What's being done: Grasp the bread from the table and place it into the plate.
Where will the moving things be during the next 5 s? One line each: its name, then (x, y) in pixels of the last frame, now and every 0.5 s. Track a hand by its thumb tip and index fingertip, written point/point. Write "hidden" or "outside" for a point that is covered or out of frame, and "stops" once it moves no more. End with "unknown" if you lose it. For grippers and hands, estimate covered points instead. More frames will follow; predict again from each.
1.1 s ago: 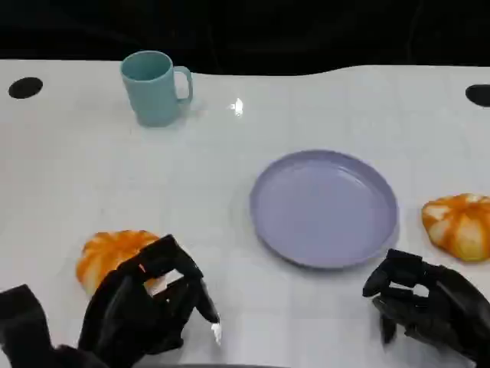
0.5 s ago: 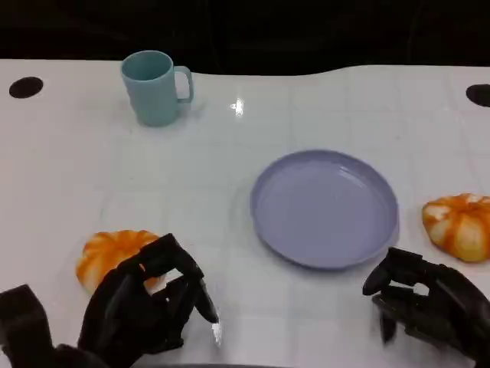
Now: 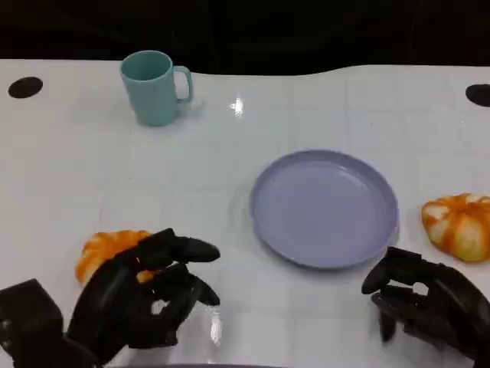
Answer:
orange striped bread bun: (122, 265) (122, 265) (122, 265) (122, 265) (123, 258) (126, 247) (135, 244) (148, 215) (173, 184) (204, 167) (237, 157)
left robot hand: (199, 284)/(219, 254) (196, 305)/(211, 224) (153, 314)/(189, 229) (120, 309)/(168, 237) (112, 295)/(154, 238) (122, 284)/(154, 231) (142, 274)/(165, 234) (159, 242)/(180, 211) (184, 214)/(204, 181) (213, 198)/(234, 164) (245, 187)/(267, 154)

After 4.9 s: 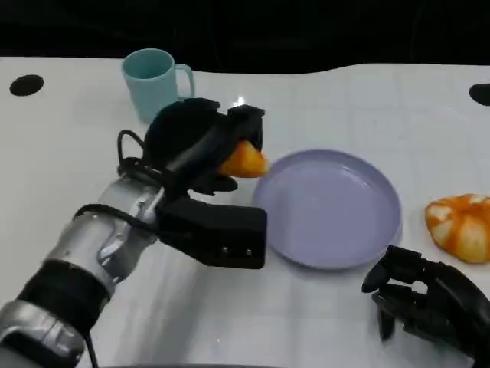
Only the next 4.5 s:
orange striped bread bun: (229, 154) (272, 167) (315, 181) (326, 195) (329, 219) (332, 230) stops
left robot hand: (237, 185)/(258, 151) (277, 194)/(302, 165) (317, 203)/(346, 178) (326, 202)/(354, 167) (319, 192)/(349, 147) (299, 203)/(327, 146) (280, 228)/(307, 157) (255, 243)/(280, 187) (226, 255)/(248, 233) (215, 271)/(229, 265)

